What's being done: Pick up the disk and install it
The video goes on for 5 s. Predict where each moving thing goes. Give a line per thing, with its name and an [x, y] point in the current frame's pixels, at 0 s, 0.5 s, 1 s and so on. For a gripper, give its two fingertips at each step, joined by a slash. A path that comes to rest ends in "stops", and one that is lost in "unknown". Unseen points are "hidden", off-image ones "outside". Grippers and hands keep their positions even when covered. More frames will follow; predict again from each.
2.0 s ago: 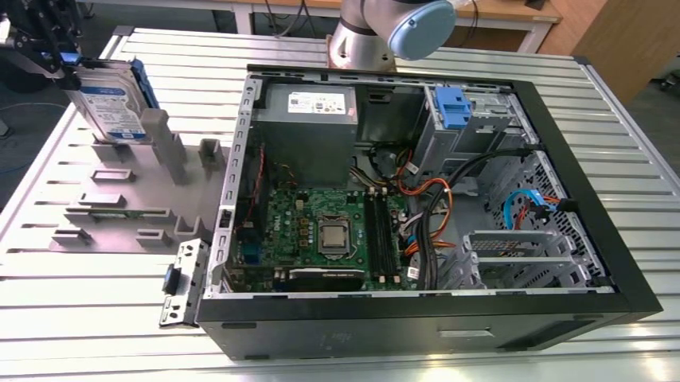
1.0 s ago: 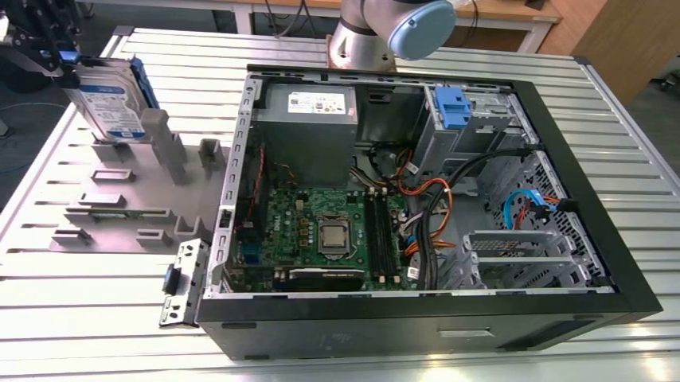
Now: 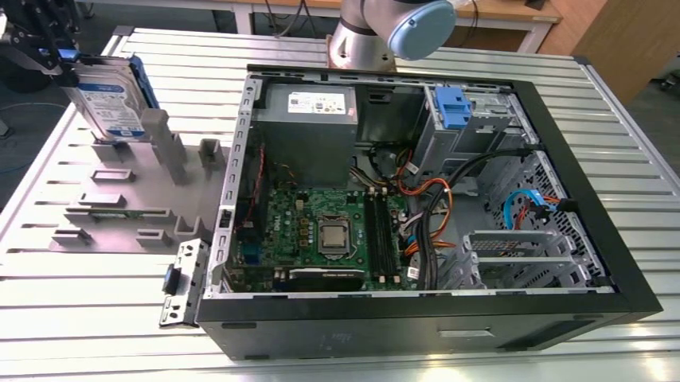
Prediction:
hard disk in blue caddy: [114, 100] [112, 98] [111, 96] [111, 94] [110, 93] [109, 91] [108, 89] stops
black robot gripper: [73, 85]/[81, 71] [72, 83]/[79, 69] [71, 81]/[78, 67] [70, 79]/[77, 65] [68, 77]/[76, 63] [67, 74]/[75, 61] [66, 72]/[73, 58] [65, 71]/[73, 57] stops

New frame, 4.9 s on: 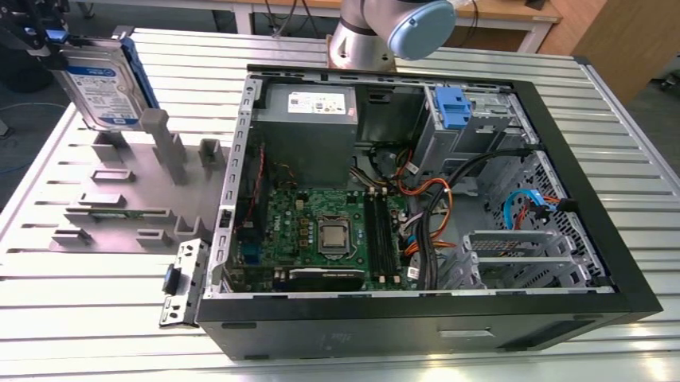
black robot gripper: [63, 68]/[70, 54] [62, 66]/[69, 53] [61, 65]/[69, 51] [60, 63]/[68, 49] [59, 62]/[67, 48] [58, 60]/[66, 46] [57, 58]/[65, 44] stops

